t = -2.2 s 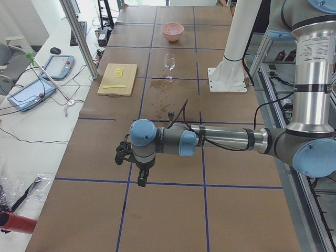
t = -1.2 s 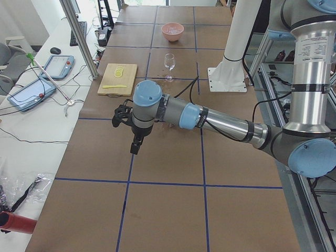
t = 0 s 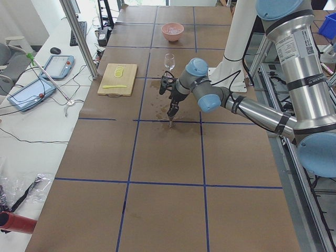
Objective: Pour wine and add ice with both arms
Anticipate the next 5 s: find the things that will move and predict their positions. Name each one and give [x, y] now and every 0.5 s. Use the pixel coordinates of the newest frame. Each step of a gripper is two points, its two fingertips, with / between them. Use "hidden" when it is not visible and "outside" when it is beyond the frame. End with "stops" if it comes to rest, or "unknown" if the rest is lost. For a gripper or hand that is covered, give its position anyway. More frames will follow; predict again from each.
robot's left gripper: [169, 114]/[170, 100] [175, 105]/[176, 92] [175, 105]/[176, 92] [180, 108]/[180, 95] [183, 112]/[182, 100] [185, 117]/[183, 104] [185, 118]/[182, 104] [186, 122]/[183, 110] [185, 119]/[183, 107] [183, 117]/[181, 106] [181, 121]/[180, 109]

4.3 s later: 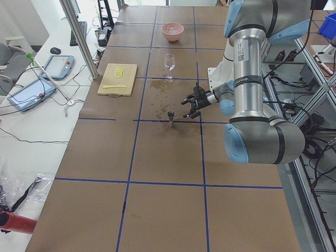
robot's left gripper: [183, 117]/[182, 105] [182, 120]/[180, 108] [180, 121]/[179, 110] [179, 124]/[178, 113] [177, 125]/[176, 115] [174, 125]/[173, 114] [171, 125]/[170, 115] [168, 124]/[167, 115] [167, 124]/[166, 116] [167, 124]/[166, 118] [166, 123]/[165, 119]

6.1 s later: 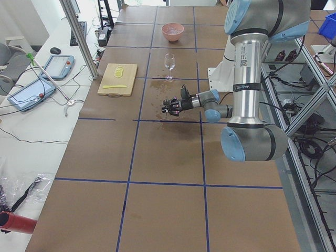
steel jigger: [166, 108] [163, 93] [161, 78] [160, 72] [160, 69] [162, 66] [164, 62] [166, 59] stops
robot's left gripper: [162, 111]/[162, 109] [156, 100]/[156, 97] [154, 80]/[155, 78] [155, 72]/[155, 70] [155, 71]/[156, 70] [155, 67]/[156, 66] [157, 63]/[158, 62] [161, 62]/[162, 61] stops
robot's right gripper: [165, 2]/outside [165, 3]/outside [165, 4]/[165, 0] [165, 5]/[165, 1] [164, 9]/[165, 5] [165, 11]/[166, 7] [165, 12]/[166, 8] [165, 12]/[166, 9] [166, 13]/[167, 10] [167, 15]/[167, 11] [169, 17]/[170, 13]

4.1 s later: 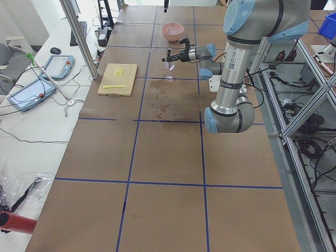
robot's right gripper: [166, 13]/[167, 10] [167, 16]/[168, 12] [169, 17]/[170, 13] stops

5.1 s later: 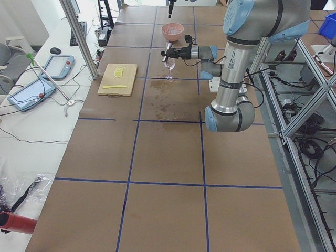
steel jigger: [167, 52] [165, 58] [162, 63] [160, 69] [161, 79] [162, 87] [163, 93] [163, 96] [162, 99] [162, 101] [162, 103]
robot's left gripper: [162, 54]/[162, 55] [160, 58]/[161, 58] [156, 63]/[157, 63] [153, 70]/[155, 70] [154, 81]/[155, 80] [156, 90]/[157, 89] [156, 95]/[157, 94] [156, 97]/[157, 95] [156, 100]/[157, 98] [156, 104]/[157, 102] [156, 107]/[157, 105]
robot's right gripper: [170, 19]/[171, 15] [170, 19]/[171, 15] [170, 19]/[171, 16] [170, 20]/[171, 16] [170, 21]/[171, 17] [173, 23]/[173, 19] [173, 26]/[173, 21] [172, 29]/[172, 24] [172, 32]/[171, 27] stops

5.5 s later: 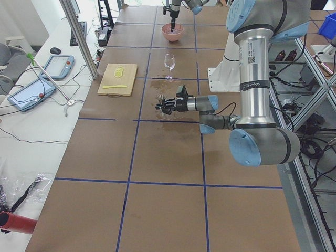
steel jigger: [162, 106] [162, 106] [162, 106] [162, 106] [164, 109] [166, 112] [168, 114] [168, 115] [168, 117] stops
ice cube: [172, 31] [172, 31] [172, 29] [171, 27] [170, 23] [169, 20] stops
robot's left gripper: [156, 108]/[157, 106] [156, 108]/[157, 106] [156, 107]/[157, 105] [157, 108]/[157, 106] [158, 111]/[159, 109] [161, 115]/[162, 112] [163, 116]/[163, 114] [163, 117]/[163, 115] [163, 118]/[163, 116] stops
robot's right gripper: [172, 33]/[172, 29] [172, 32]/[172, 30] [173, 32]/[173, 31] [172, 28]/[172, 27] [170, 24]/[170, 23] [169, 21]/[169, 20] stops

